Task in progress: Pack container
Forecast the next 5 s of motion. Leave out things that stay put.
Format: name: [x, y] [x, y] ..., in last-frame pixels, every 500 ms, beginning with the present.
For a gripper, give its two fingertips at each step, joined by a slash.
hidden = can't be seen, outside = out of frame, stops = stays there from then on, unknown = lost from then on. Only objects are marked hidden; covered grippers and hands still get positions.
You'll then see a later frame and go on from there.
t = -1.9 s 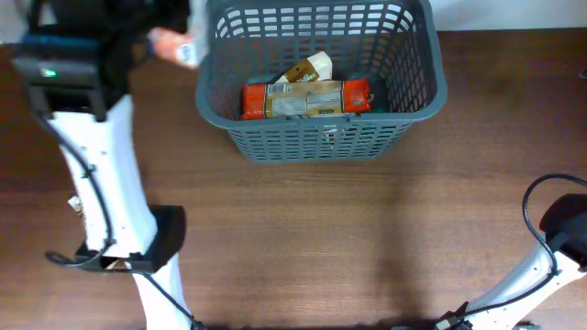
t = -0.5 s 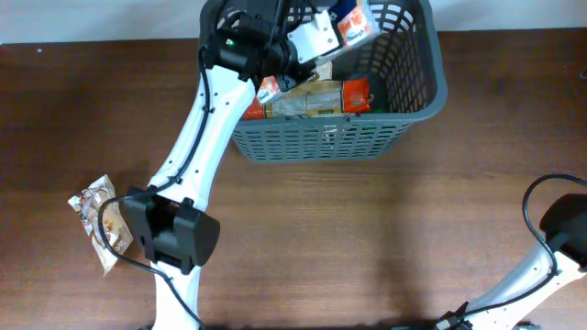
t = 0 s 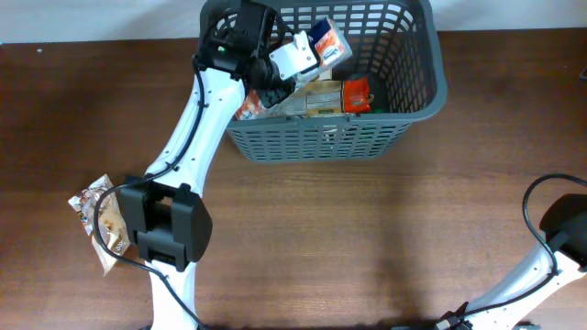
multicolored tissue multipack: [293, 73] [295, 83] [300, 114] [299, 131] stops
robot's left gripper: [287, 76]/[292, 85] [286, 89]/[291, 97] [278, 74]/[299, 111] outside/[302, 34] [214, 4]/[266, 34] [101, 78]/[166, 74] [62, 128]/[125, 108] [46, 206]/[100, 174] [93, 219]/[139, 195] [64, 240]/[109, 211] [67, 219]/[112, 197]

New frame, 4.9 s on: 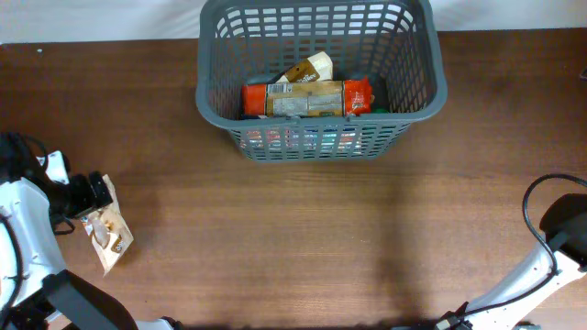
beige snack pouch: [103, 222] [103, 222] [103, 222] [103, 222] [103, 221] [105, 219] [101, 198] [67, 119] [121, 59] [216, 54] [294, 56]
robot's left gripper: [64, 222]/[110, 199] [79, 223]/[121, 203] [84, 223]/[125, 203] [90, 228]/[130, 209] [96, 233]/[135, 214] [100, 229]/[129, 215] [115, 217]/[115, 217] [73, 132]/[73, 132] outside [291, 12]/[291, 12] [292, 54]/[292, 54]

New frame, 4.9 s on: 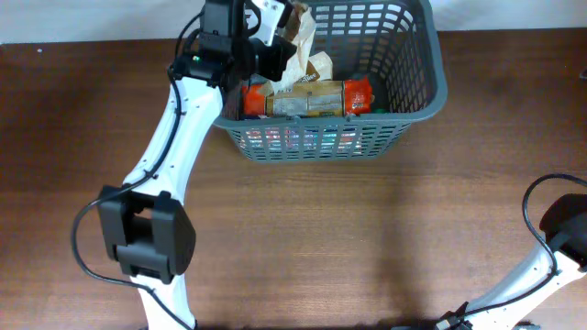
beige snack pouch: [293, 50] [298, 78] stops
robot's left gripper: [294, 48]/[294, 48] [273, 52]/[300, 62] [221, 21]/[265, 34] [125, 72]/[191, 91] [79, 205]/[157, 211] [117, 291]/[184, 292] [162, 296]/[205, 276] [146, 235]/[200, 234] [158, 194]/[211, 203] [162, 195]/[215, 207] [157, 191]/[212, 203]

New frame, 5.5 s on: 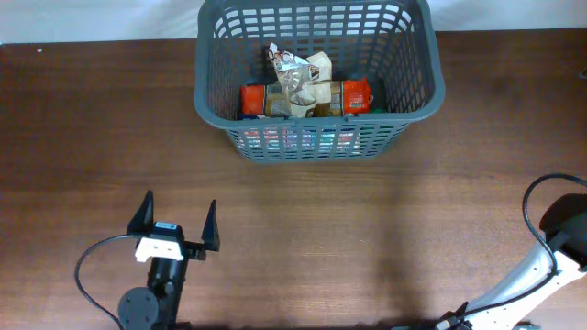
robot's right gripper: outside outside outside outside outside outside outside outside [543, 27]/outside [481, 129]/[561, 113] [435, 182]/[500, 164]

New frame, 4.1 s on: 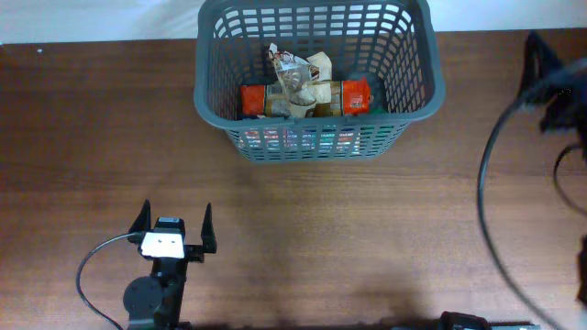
robot's right gripper: [534, 39]/outside [472, 145]/[550, 129] [429, 184]/[491, 165] [423, 184]/[482, 170] [416, 191]/[473, 178] [415, 194]/[469, 183] [407, 202]/[457, 191] [412, 201]/[462, 192] stops

